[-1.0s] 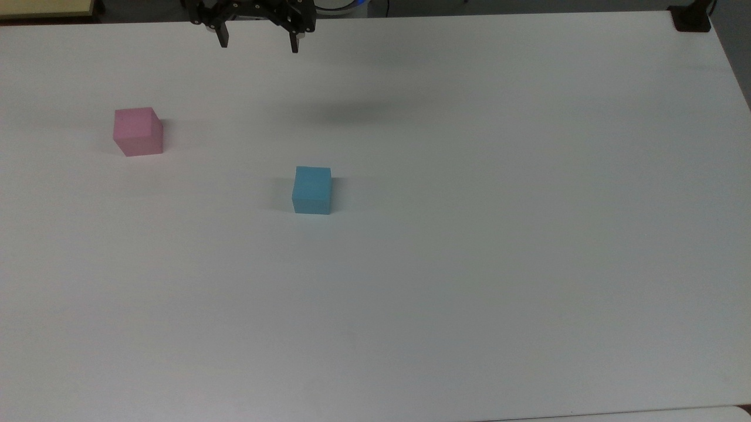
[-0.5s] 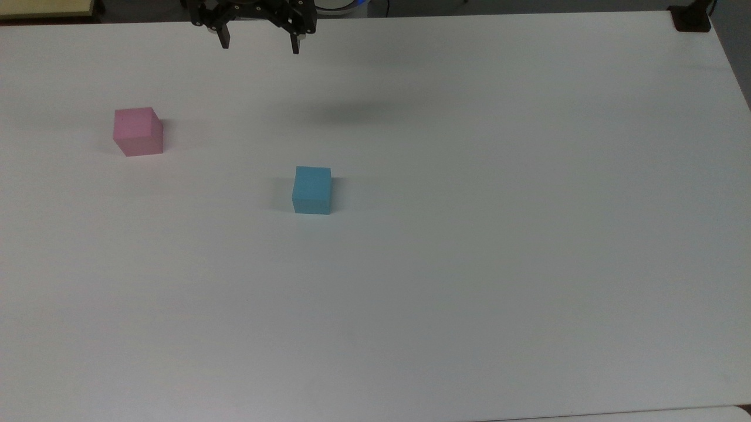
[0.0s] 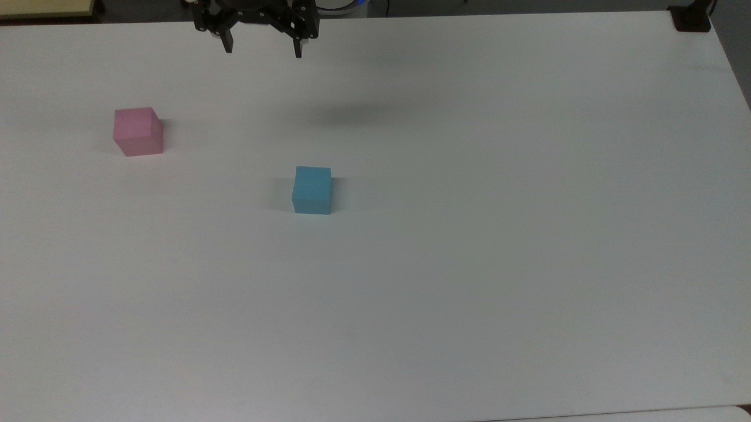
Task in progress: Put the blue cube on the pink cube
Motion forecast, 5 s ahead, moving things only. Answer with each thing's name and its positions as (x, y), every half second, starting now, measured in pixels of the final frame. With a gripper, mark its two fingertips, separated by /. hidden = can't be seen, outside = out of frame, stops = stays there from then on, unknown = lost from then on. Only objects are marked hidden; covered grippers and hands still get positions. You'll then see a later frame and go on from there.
blue cube: (312, 190) (312, 190) (312, 190) (312, 190) (311, 190) (286, 182) (194, 136) (144, 120) (130, 117) stops
black robot gripper: (229, 52)/(298, 57) (245, 100)/(310, 103) (269, 155)/(327, 157) (282, 174)/(337, 177) (289, 187)/(338, 190) (265, 173)/(304, 177) (171, 128)/(214, 133) (120, 112)/(164, 117) (99, 115)/(152, 116) (85, 100)/(148, 100) (125, 71)/(194, 75)

